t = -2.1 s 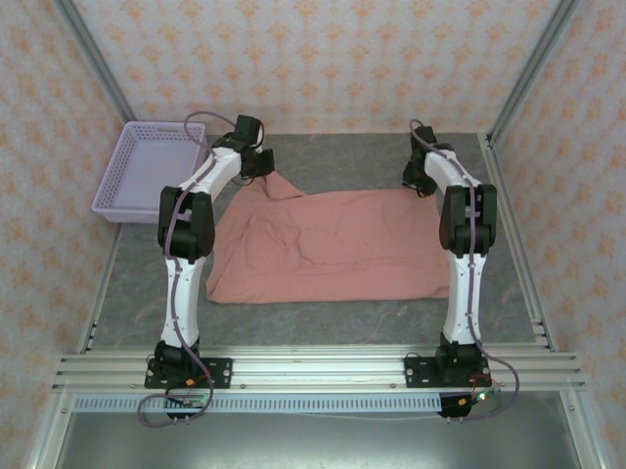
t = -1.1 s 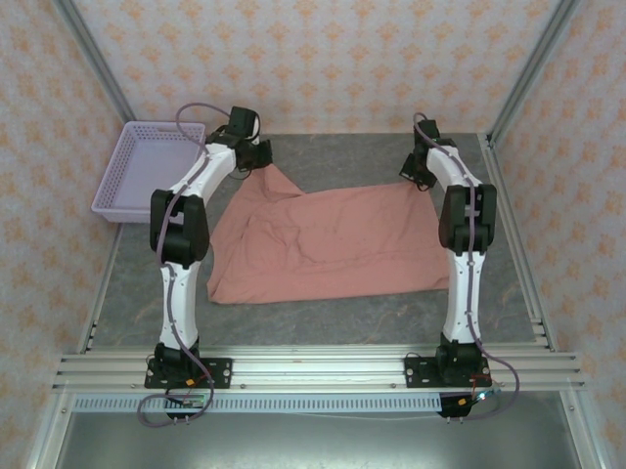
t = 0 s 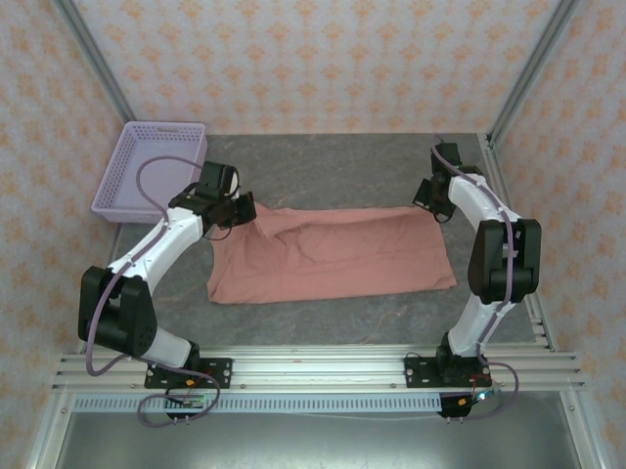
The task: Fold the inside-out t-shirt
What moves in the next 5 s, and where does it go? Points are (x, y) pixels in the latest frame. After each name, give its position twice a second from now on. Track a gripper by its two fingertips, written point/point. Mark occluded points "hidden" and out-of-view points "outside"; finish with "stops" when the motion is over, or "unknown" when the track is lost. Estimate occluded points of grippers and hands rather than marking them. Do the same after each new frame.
robot's left gripper: (252, 212)/(252, 212) (247, 217)/(247, 217) (245, 240)/(245, 240) (246, 246)/(246, 246) (246, 259)/(246, 259) (230, 255)/(243, 250) (223, 256)/(235, 250) (233, 255)/(234, 255) (231, 253)/(231, 253) (231, 262)/(231, 262) (216, 240)/(229, 234)
robot's right gripper: (429, 206)/(429, 206) (431, 223)/(431, 223) (431, 242)/(431, 242) (426, 247)/(430, 249) (380, 225)/(394, 228) (294, 252)/(307, 251) (264, 264)/(276, 262) (268, 259)/(268, 259) (269, 253)/(269, 253) (273, 257)/(283, 256) (278, 245)/(290, 243)

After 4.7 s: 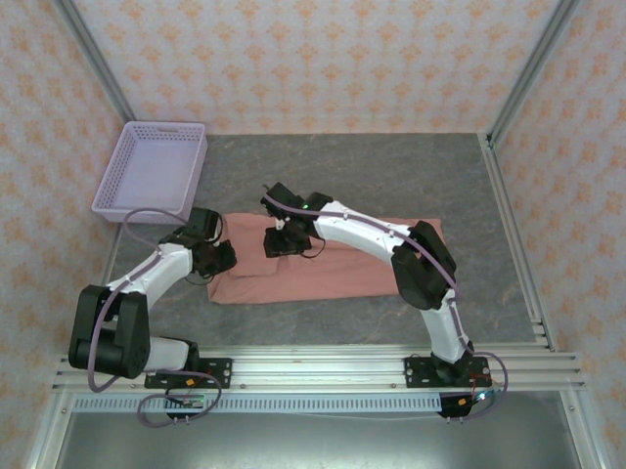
pink t-shirt: (327, 258) (327, 258) (326, 257) (326, 256) (326, 256) (327, 256) (331, 257) (332, 256) (314, 250) (291, 244) (297, 244)
robot's left gripper: (228, 263)/(230, 262) (226, 219)/(239, 214) (230, 213)/(242, 209) (214, 211)/(234, 204) (209, 251)/(239, 240) (226, 252)/(253, 245) (244, 251)/(261, 247) (259, 250)/(260, 250) (227, 243)/(228, 243) (204, 199)/(205, 199) (270, 206)/(271, 206)
robot's right gripper: (272, 253)/(283, 251) (289, 242)/(302, 240) (306, 239)/(320, 237) (338, 232)/(355, 230) (329, 231)/(354, 228) (327, 234)/(351, 231) (328, 235)/(351, 233) (328, 235)/(351, 234) (342, 229)/(366, 228) (366, 226)/(390, 229) (365, 234)/(387, 237)

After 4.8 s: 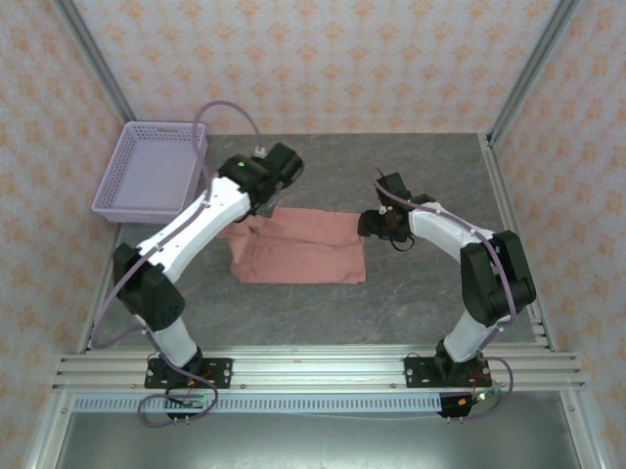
pink t-shirt: (294, 244) (300, 245) (306, 245) (311, 245) stops
robot's left gripper: (244, 197)/(245, 198) (294, 219)/(294, 219) (315, 226)/(315, 226) (341, 230)/(355, 232) (365, 229)/(384, 229) (296, 236)/(320, 235) (317, 248)/(340, 248) (354, 258)/(376, 266) (310, 225)/(334, 229) (300, 243)/(325, 248) (345, 265)/(366, 275)
robot's right gripper: (365, 229)/(388, 233) (366, 240)/(388, 244) (368, 251)/(389, 256) (378, 244)/(398, 252) (407, 235)/(429, 247) (348, 216)/(371, 220) (343, 218)/(362, 217) (365, 206)/(382, 211) (372, 207)/(391, 213) (360, 209)/(367, 212) (360, 190)/(364, 191)

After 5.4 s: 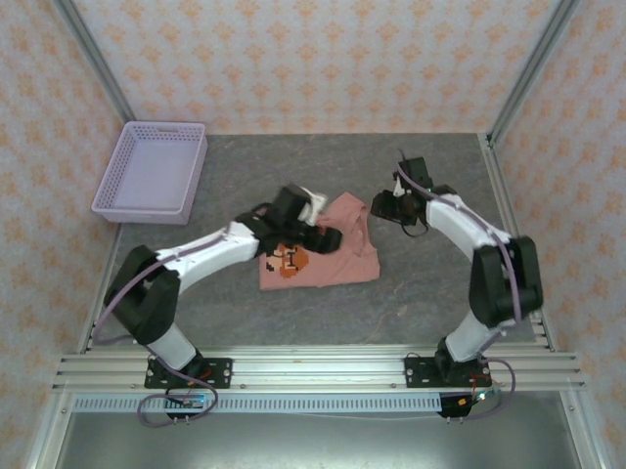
pink t-shirt: (319, 246) (320, 247) (330, 259) (338, 268) (338, 268) (338, 268) (337, 267) (334, 265) (331, 261) (338, 264) (345, 267)
robot's left gripper: (318, 234)/(340, 241) (275, 225)/(296, 221) (290, 270)/(312, 270) (293, 255)/(308, 257) (296, 262)/(300, 263) (288, 259)/(288, 259) (275, 262)/(279, 262) (305, 241)/(319, 243) (303, 234)/(317, 236) (284, 243)/(303, 245) (302, 286)/(319, 290)
robot's right gripper: (375, 209)/(389, 213) (334, 252)/(347, 255) (353, 221)/(366, 222) (348, 238)/(361, 239) (353, 247)/(366, 249) (354, 247)/(367, 249) (352, 243)/(366, 245) (363, 235)/(377, 238) (366, 244)/(378, 248) (370, 234)/(385, 237) (388, 239)/(405, 244)

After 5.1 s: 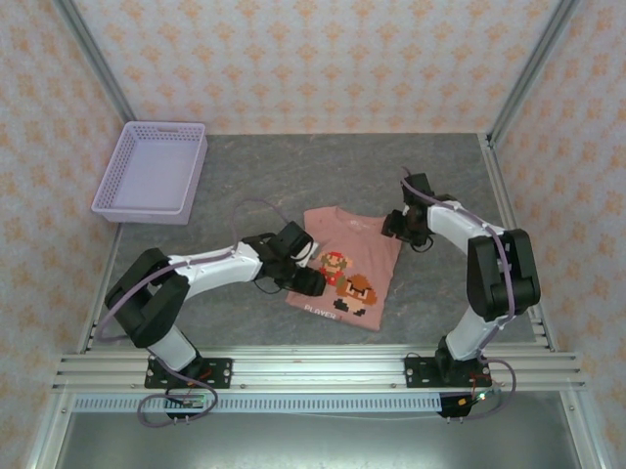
pink t-shirt: (346, 268) (346, 268) (346, 268) (346, 268) (346, 268) (342, 267) (336, 241) (334, 221) (334, 218) (341, 233) (341, 234)
robot's left gripper: (303, 285)/(321, 290) (297, 220)/(319, 220) (309, 219)/(329, 222) (318, 221)/(332, 223) (325, 224)/(329, 224) (326, 223)/(328, 223) (309, 206)/(310, 205) (301, 121)/(303, 121) (297, 193)/(298, 193) (304, 235)/(305, 235) (304, 220)/(305, 220)
robot's right gripper: (388, 233)/(405, 238) (390, 217)/(412, 225) (380, 222)/(400, 230) (380, 222)/(396, 229) (386, 224)/(394, 228) (377, 221)/(377, 222) (373, 203)/(374, 204) (372, 104)/(373, 104) (365, 179)/(365, 180) (372, 211)/(373, 211) (370, 206)/(371, 207)

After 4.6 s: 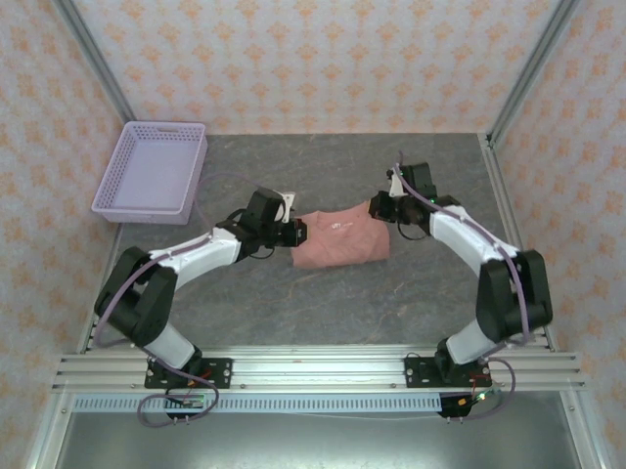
pink t-shirt: (342, 237) (341, 234) (339, 230) (339, 230) (341, 228) (365, 213) (429, 181) stops
robot's left gripper: (305, 232)/(306, 232) (302, 220)/(307, 219) (277, 214)/(297, 211) (282, 238)/(298, 236) (284, 243)/(296, 241) (270, 232)/(290, 228) (265, 230)/(285, 226) (227, 219)/(259, 214) (166, 225)/(203, 214) (182, 225)/(217, 220) (186, 219)/(221, 214)
robot's right gripper: (372, 207)/(373, 208) (369, 206)/(372, 206) (382, 201)/(400, 204) (368, 227)/(388, 234) (366, 226)/(373, 229) (396, 204)/(397, 204) (459, 168)/(465, 168) (449, 174)/(479, 181) (432, 226)/(465, 237) (426, 215)/(460, 224) (430, 215)/(462, 225)

